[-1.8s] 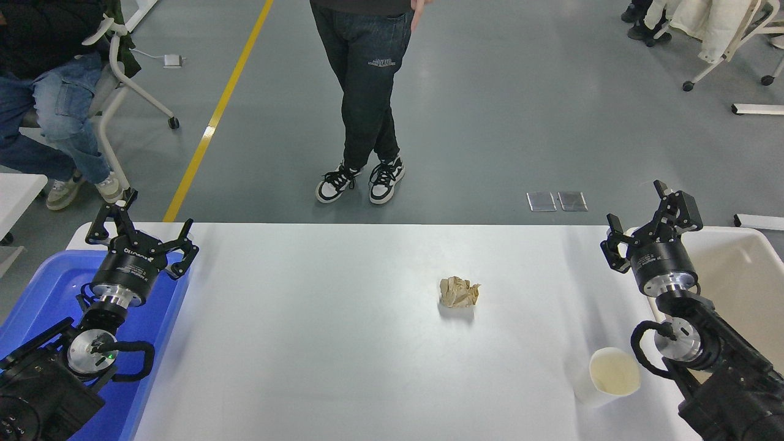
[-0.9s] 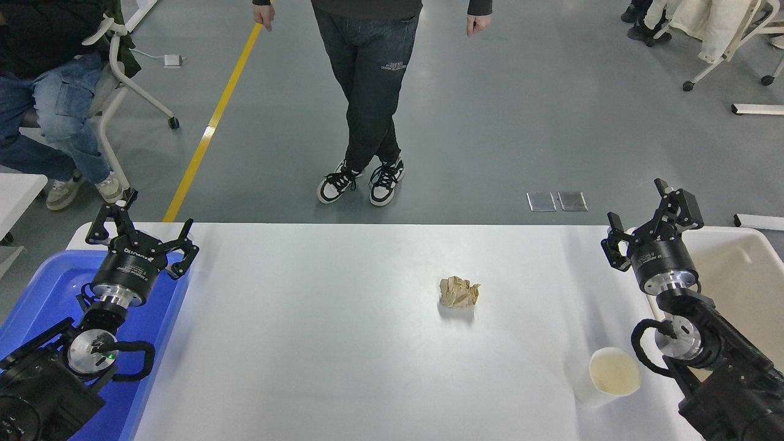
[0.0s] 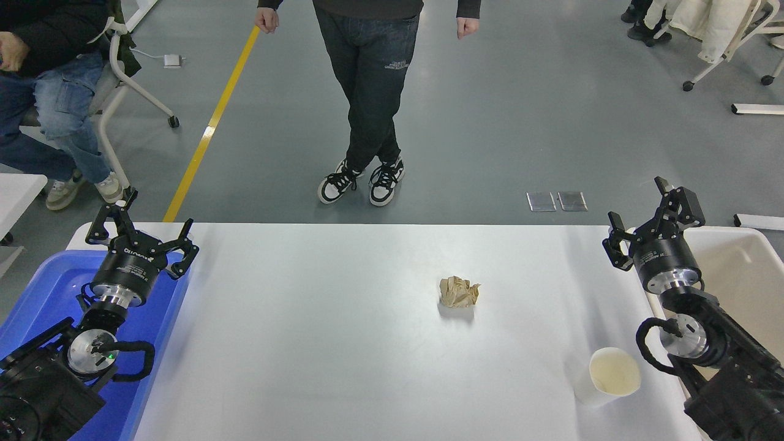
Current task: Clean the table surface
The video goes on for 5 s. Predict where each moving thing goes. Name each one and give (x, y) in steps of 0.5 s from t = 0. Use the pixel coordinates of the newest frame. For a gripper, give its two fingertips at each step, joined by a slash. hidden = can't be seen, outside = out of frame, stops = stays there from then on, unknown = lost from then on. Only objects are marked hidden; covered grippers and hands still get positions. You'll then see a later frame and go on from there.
white paper cup: (606, 377) (606, 377) (606, 377) (606, 377) (606, 377) (606, 377) (606, 377) (606, 377) (606, 377) (609, 375) (629, 346)
right gripper: (612, 214)/(659, 179) (610, 211)/(650, 169) (611, 208)/(641, 159) (625, 227)/(625, 183) (606, 248)/(604, 233) (606, 299)/(605, 292) (627, 348)/(625, 339) (622, 365)/(620, 356) (616, 383)/(605, 370) (625, 374)/(612, 363) (650, 347)/(638, 339)

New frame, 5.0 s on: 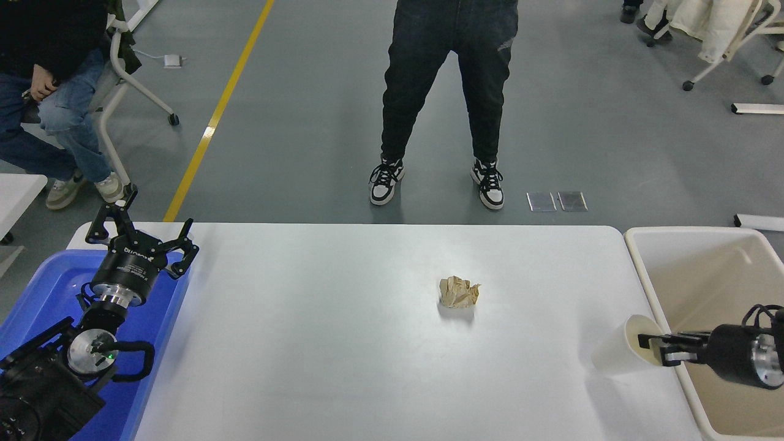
white paper cup: (630, 345) (667, 291) (707, 255) (746, 243) (759, 260) (753, 292) (749, 306) (750, 318) (729, 335) (710, 349) hidden
right gripper: (650, 347)/(638, 338) (691, 292)/(677, 283) (734, 254)/(718, 247) (771, 243)/(762, 236) (783, 262)/(776, 255) (783, 298)/(769, 290) (762, 312)/(759, 302) (752, 324)/(752, 314) (756, 324)/(756, 312) (757, 320)/(757, 307) (756, 295)/(759, 283)

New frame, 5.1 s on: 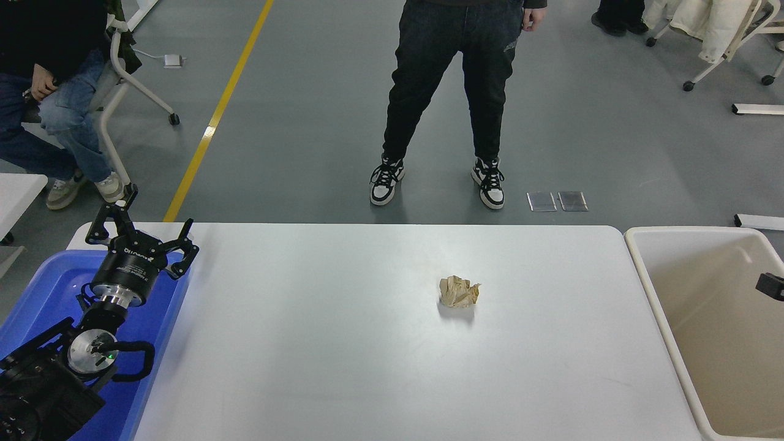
right gripper: (757, 288)/(761, 277) outside outside (650, 205)/(689, 164) (599, 219)/(639, 183) (565, 222)/(595, 180) (499, 220)/(513, 200) (450, 245)/(450, 235) (431, 269)/(452, 249) (436, 274)/(474, 249) (440, 281)/(480, 257)

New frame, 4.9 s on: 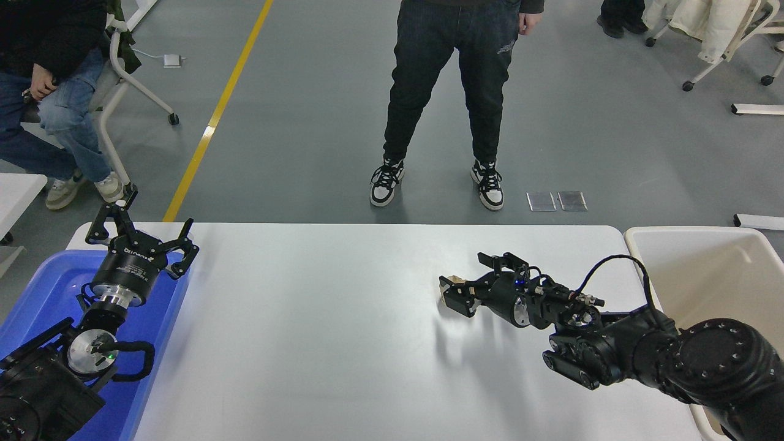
crumpled brown paper ball: (458, 293) (458, 293) (458, 293) (455, 291) (450, 287) (423, 273) (416, 239) (450, 196) (492, 163) (549, 150) (681, 177)
right gripper: (441, 281)/(480, 256) (438, 284)/(477, 261) (439, 289)/(475, 268) (447, 294)/(470, 281) (453, 292)/(461, 288) (427, 278)/(433, 275) (422, 244)/(426, 240) (457, 201)/(460, 196) (499, 169)/(501, 163) (556, 156)/(559, 150) (685, 182)/(689, 176)

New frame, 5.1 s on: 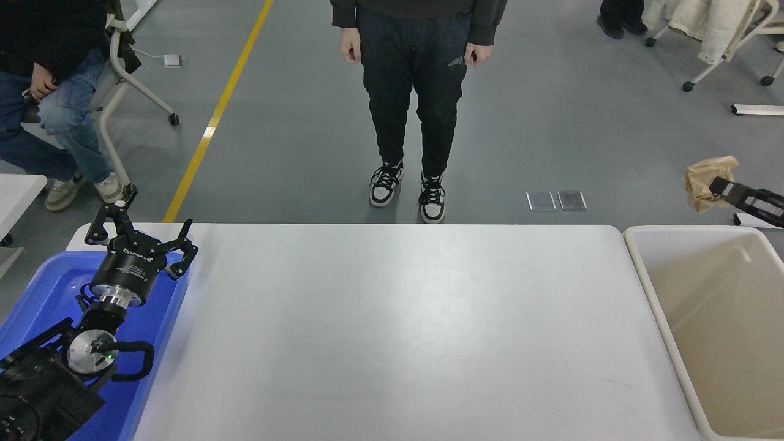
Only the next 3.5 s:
crumpled brown paper ball: (709, 184) (781, 225) (783, 262) (777, 294) (758, 314) (746, 323) hidden hidden
right gripper: (712, 189)/(717, 183) outside outside outside (763, 307)/(774, 299) (762, 301)/(776, 295) (768, 294)/(780, 288) (775, 296)/(783, 292)

